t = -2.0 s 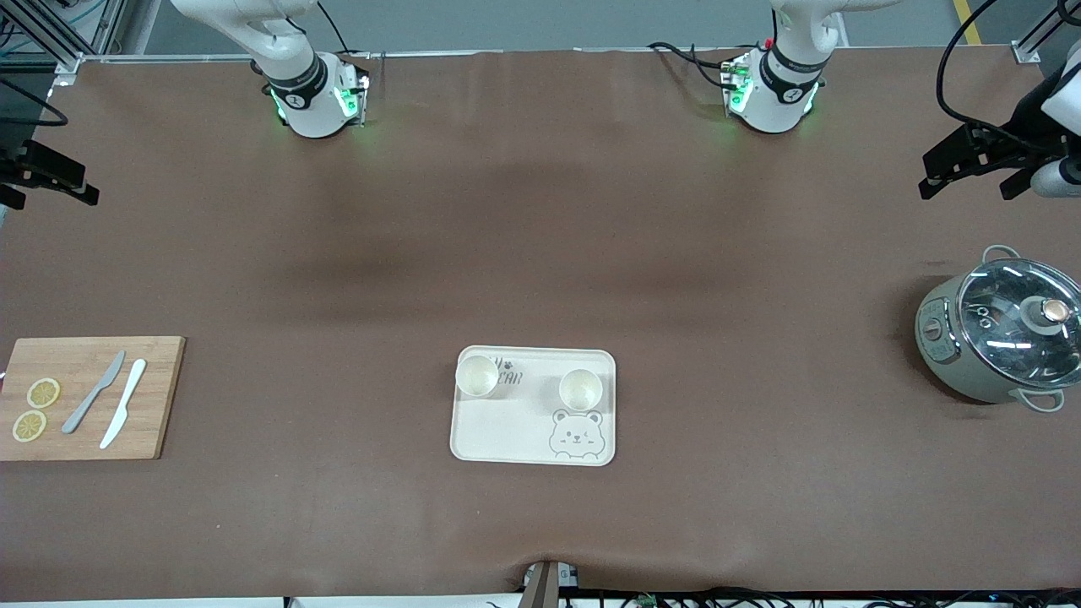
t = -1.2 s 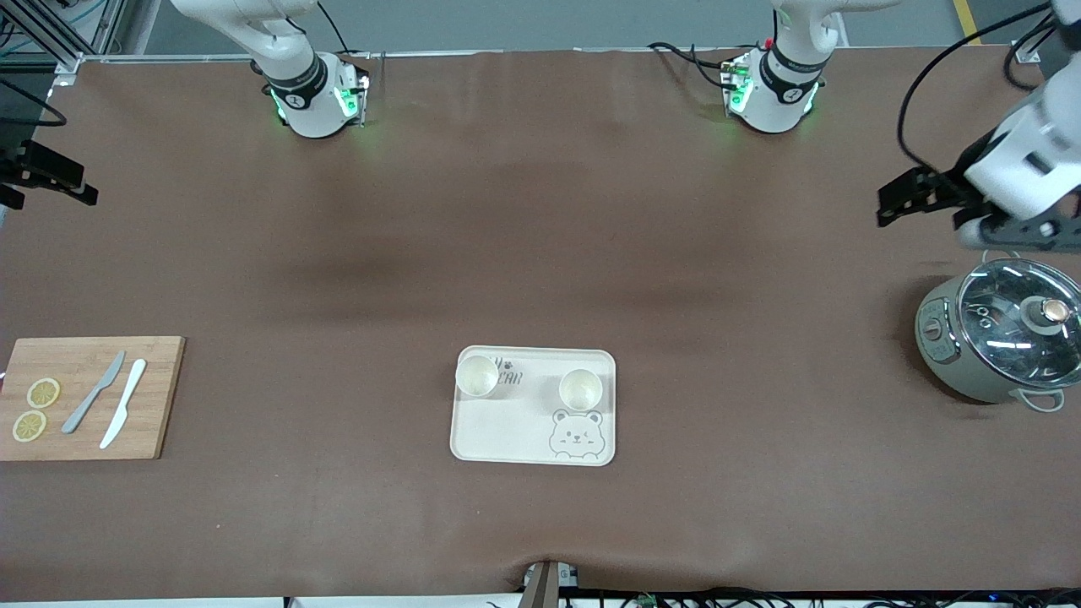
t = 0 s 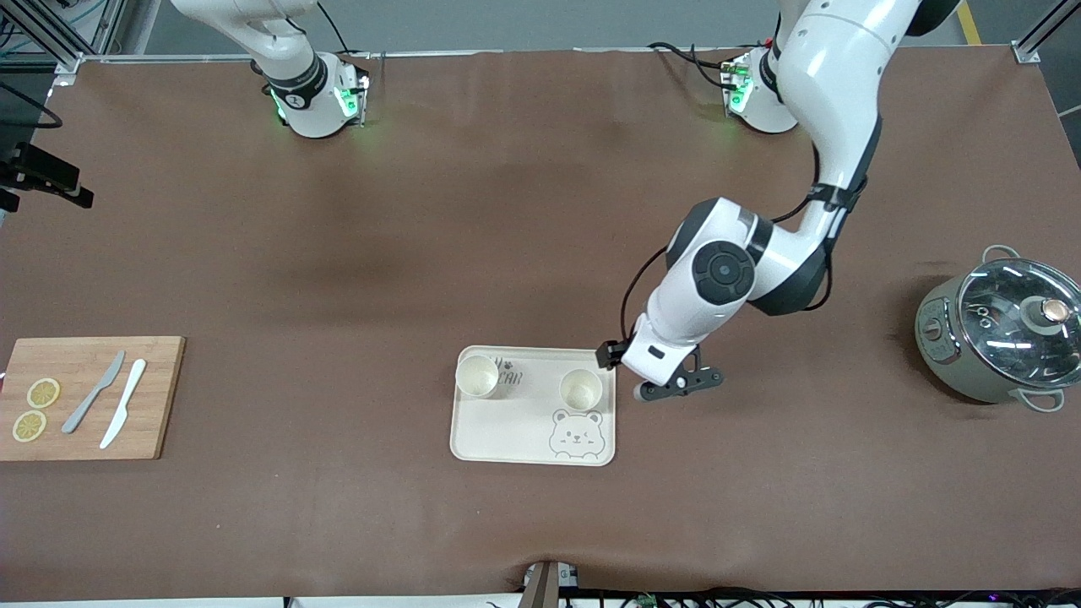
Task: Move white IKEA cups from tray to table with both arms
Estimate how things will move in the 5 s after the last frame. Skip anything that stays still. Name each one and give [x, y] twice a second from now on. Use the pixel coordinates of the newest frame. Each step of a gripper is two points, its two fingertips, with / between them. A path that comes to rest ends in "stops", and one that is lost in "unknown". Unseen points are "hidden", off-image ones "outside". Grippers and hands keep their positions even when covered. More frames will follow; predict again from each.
white cup: [478, 377] [478, 377] [478, 377] [478, 377] [478, 377] [478, 377] [478, 377] [478, 377] [465, 376] [392, 366] [290, 335]
white cup: [581, 390] [581, 390] [581, 388] [606, 396] [672, 383] [745, 366] [802, 351] stops
robot's left gripper: [608, 365]/[652, 356] [580, 388]/[612, 380] [591, 384]/[597, 383] [615, 397]/[617, 396] [722, 382]/[724, 381] [806, 356]/[808, 356] [817, 345]/[819, 344] [811, 346]/[812, 346] [802, 350]/[819, 343] [826, 349]/[873, 330] [850, 348]/[903, 328]
robot's right gripper: [21, 206]/[90, 202] [68, 261]/[131, 256] [129, 326]/[187, 322] [223, 331]/[273, 341] [323, 344]/[368, 365] [394, 355]/[435, 378] [437, 358]/[470, 380] [463, 363]/[474, 371] [467, 375]/[468, 376] [373, 358]/[374, 358] [268, 330]/[269, 331]

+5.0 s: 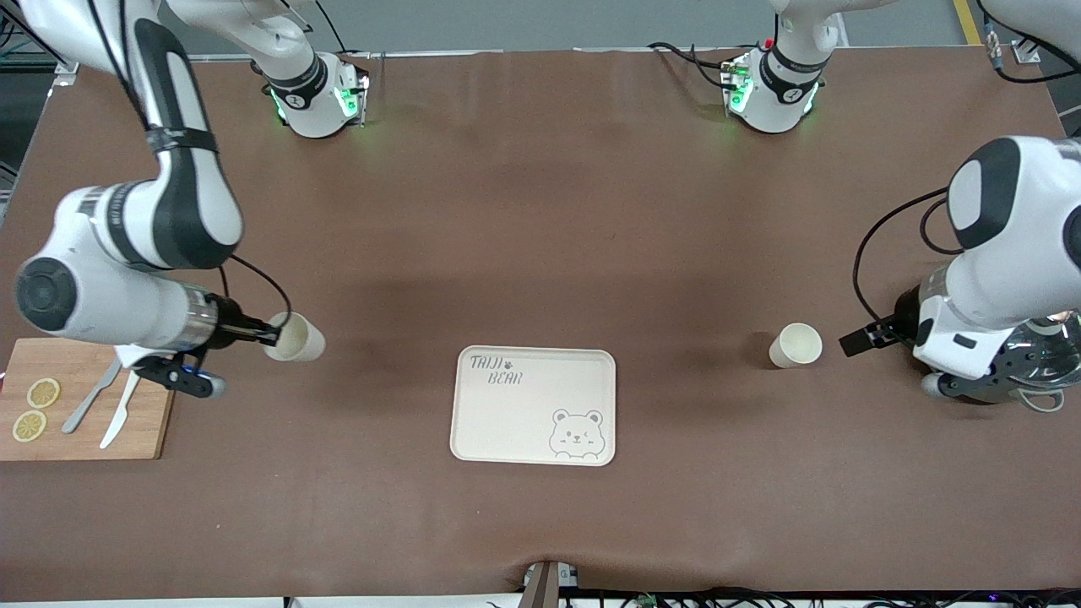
white cup: [296, 338] [235, 309] [237, 299] [243, 300] stops
robot's left gripper: [846, 349]/[899, 329] [877, 321]/[936, 300] [894, 293]/[956, 272] [899, 263]/[967, 246] [915, 251]/[989, 242] [910, 245]/[982, 234] [905, 244]/[978, 234] [909, 239]/[983, 229] [905, 239]/[978, 229] stops
robot's right gripper: [277, 333]/[278, 333] [215, 308]/[216, 308] [218, 298]/[219, 298] [224, 299]/[225, 299] [222, 298]/[235, 299] [163, 305]/[205, 305] [88, 327]/[143, 323] [52, 302]/[126, 290] [21, 223]/[92, 228] [22, 207]/[90, 214] [21, 197]/[89, 204]

